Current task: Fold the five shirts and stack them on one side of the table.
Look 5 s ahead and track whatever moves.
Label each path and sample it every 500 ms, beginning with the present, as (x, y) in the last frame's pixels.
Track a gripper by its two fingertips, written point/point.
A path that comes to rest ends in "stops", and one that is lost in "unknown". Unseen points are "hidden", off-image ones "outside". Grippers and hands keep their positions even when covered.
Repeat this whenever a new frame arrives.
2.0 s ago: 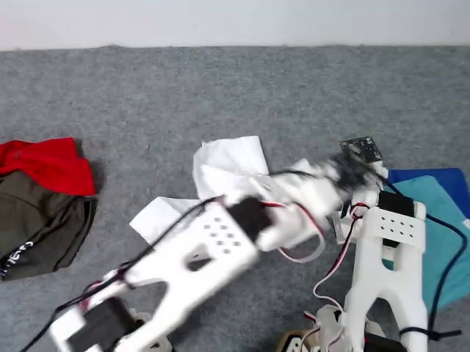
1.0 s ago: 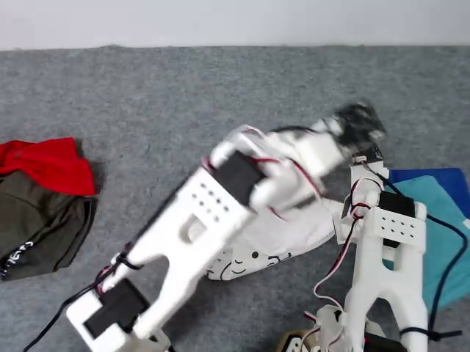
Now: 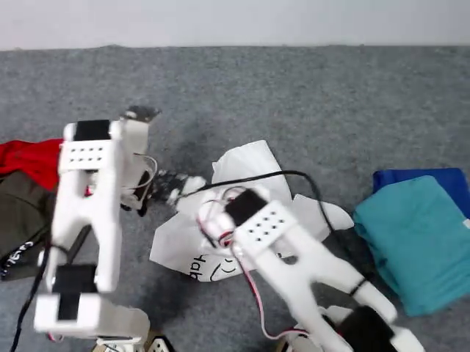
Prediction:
white printed T-shirt: (247, 217) (247, 217) (250, 210) (244, 187) (261, 191) (261, 191) (261, 191) (264, 188) (276, 178) (289, 181) (295, 186)
left gripper: (142, 215)/(125, 208) (132, 201)/(116, 197) (159, 224)/(145, 216) (157, 220)/(144, 212) (159, 225)/(145, 217) (159, 225)/(145, 217) (159, 225)/(145, 217) (150, 201)/(135, 194) (151, 210)/(136, 202) (151, 214)/(137, 205) (153, 215)/(138, 206)
right gripper: (203, 239)/(211, 229) (201, 251)/(206, 243) (217, 227)/(221, 222) (222, 190)/(225, 186) (281, 169)/(294, 161) (264, 175)/(278, 166) (270, 185)/(281, 179) (308, 152)/(314, 150) (352, 132)/(358, 132) (383, 148)/(393, 149) (316, 175)/(328, 172)

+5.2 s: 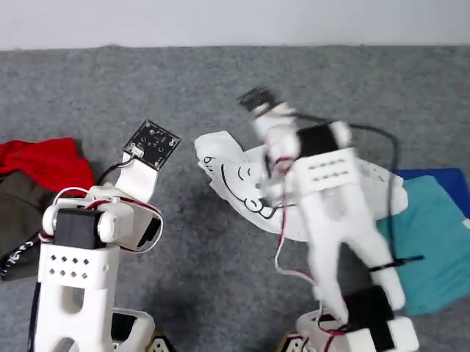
white printed T-shirt: (295, 186) (293, 186) (292, 185) (290, 180) (288, 176) (281, 178) (277, 177) (256, 189) (255, 194) (263, 192) (262, 194)
left gripper: (154, 216)/(139, 207) (154, 216)/(139, 207) (152, 215)/(137, 207) (147, 213)/(132, 206) (143, 212)/(128, 206) (143, 212)/(127, 206) (142, 212)/(127, 206) (134, 204)/(117, 199) (153, 209)/(137, 202) (189, 209)/(166, 203) (221, 197)/(184, 198)
right gripper: (264, 183)/(278, 176) (254, 187)/(262, 182) (257, 184)/(262, 181) (279, 171)/(284, 168) (302, 158)/(307, 156) (261, 172)/(273, 167) (255, 170)/(263, 166) (245, 168)/(250, 164) (256, 174)/(263, 169) (280, 182)/(292, 177) (299, 193)/(314, 187)

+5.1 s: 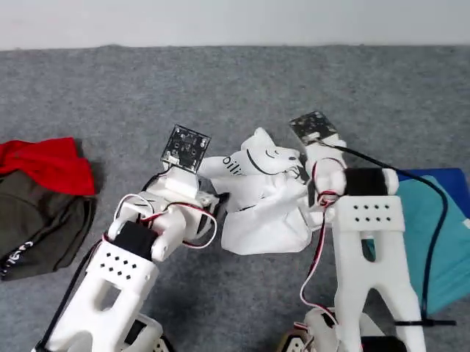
white printed T-shirt: (262, 194) (262, 194) (262, 194) (262, 194) (262, 193) (256, 188) (239, 187) (239, 185) (239, 174) (239, 162) (239, 160)
left gripper: (228, 194)/(187, 197) (239, 165)/(209, 164) (263, 182)/(241, 178) (258, 184)/(245, 181) (242, 177)/(238, 175) (176, 142)/(172, 141) (116, 147)/(110, 147) (118, 159)/(111, 160) (123, 161)/(111, 162) (127, 162)/(110, 164) (145, 188)/(123, 185)
right gripper: (303, 195)/(319, 189) (328, 203)/(342, 201) (332, 204)/(346, 202) (332, 204)/(346, 202) (332, 204)/(346, 202) (324, 210)/(337, 206) (287, 232)/(300, 225) (264, 233)/(276, 226) (263, 191)/(273, 185) (263, 148)/(270, 145) (253, 175)/(265, 172)

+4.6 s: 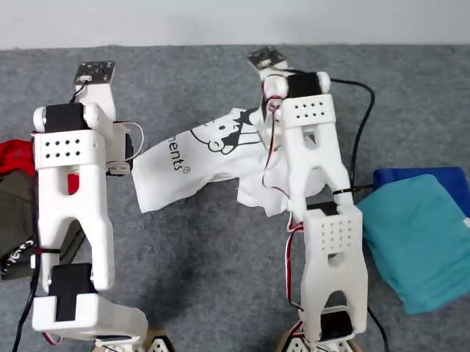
white printed T-shirt: (239, 160) (239, 160) (239, 160) (239, 160) (239, 159) (239, 158) (239, 158) (239, 158) (235, 156) (231, 156) (235, 185)
left gripper: (128, 163)/(109, 164) (149, 194)/(126, 190) (162, 212)/(137, 207) (155, 210)/(141, 207) (144, 204)/(138, 202) (140, 201)/(134, 200) (140, 202)/(134, 200) (140, 202)/(134, 200) (136, 198)/(130, 197) (125, 174)/(119, 172) (96, 163)/(90, 161)
right gripper: (263, 139)/(269, 136) (250, 184)/(264, 180) (240, 212)/(258, 207) (237, 212)/(255, 207) (232, 213)/(250, 208) (237, 208)/(255, 205) (246, 202)/(265, 200) (260, 203)/(268, 200) (273, 188)/(279, 186) (301, 157)/(307, 154) (351, 158)/(359, 154)

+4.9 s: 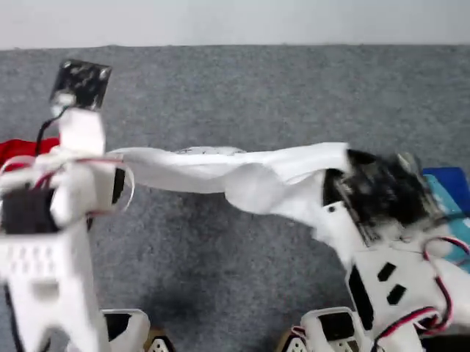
white printed T-shirt: (239, 178) (219, 213) (224, 243) (222, 241) (263, 253) (265, 258) (267, 263) (270, 265) (274, 268) stops
left gripper: (107, 157)/(101, 155) (53, 187)/(46, 186) (21, 218)/(18, 217) (19, 193)/(10, 193) (57, 137)/(50, 137) (163, 150)/(152, 145) (253, 164)/(238, 156) (278, 183)/(264, 172) (305, 195)/(292, 182) (297, 204)/(286, 191) (298, 208)/(293, 202)
right gripper: (340, 156)/(347, 152) (394, 167)/(404, 164) (431, 180)/(442, 177) (439, 156)/(450, 153) (329, 112)/(336, 109) (359, 166)/(366, 165) (386, 212)/(392, 214) (397, 229)/(402, 231) (406, 234)/(412, 235) stops

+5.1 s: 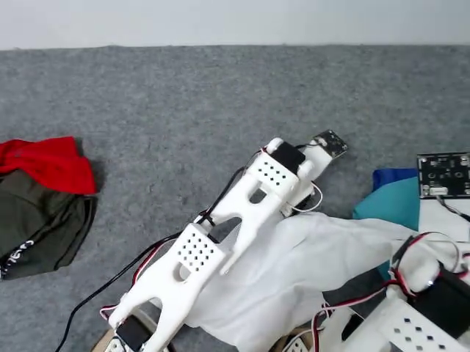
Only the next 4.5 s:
white printed T-shirt: (275, 268) (265, 253) (245, 229) (220, 197) (215, 178) (217, 179) (215, 192) (218, 216) (208, 184) (199, 152)
left gripper: (300, 208)/(295, 204) (267, 166)/(263, 162) (214, 122)/(209, 119) (142, 90)/(137, 89) (116, 81)/(110, 81) (122, 84)/(116, 84) (115, 128)/(109, 126) (132, 172)/(126, 169) (101, 113)/(95, 111) (70, 54)/(63, 52)
right gripper: (408, 235)/(414, 236) (407, 227)/(413, 229) (382, 192)/(389, 192) (332, 113)/(338, 110) (303, 60)/(310, 57) (294, 70)/(300, 68) (283, 103)/(289, 101) (297, 175)/(303, 172) (313, 120)/(320, 116) (329, 64)/(337, 60)

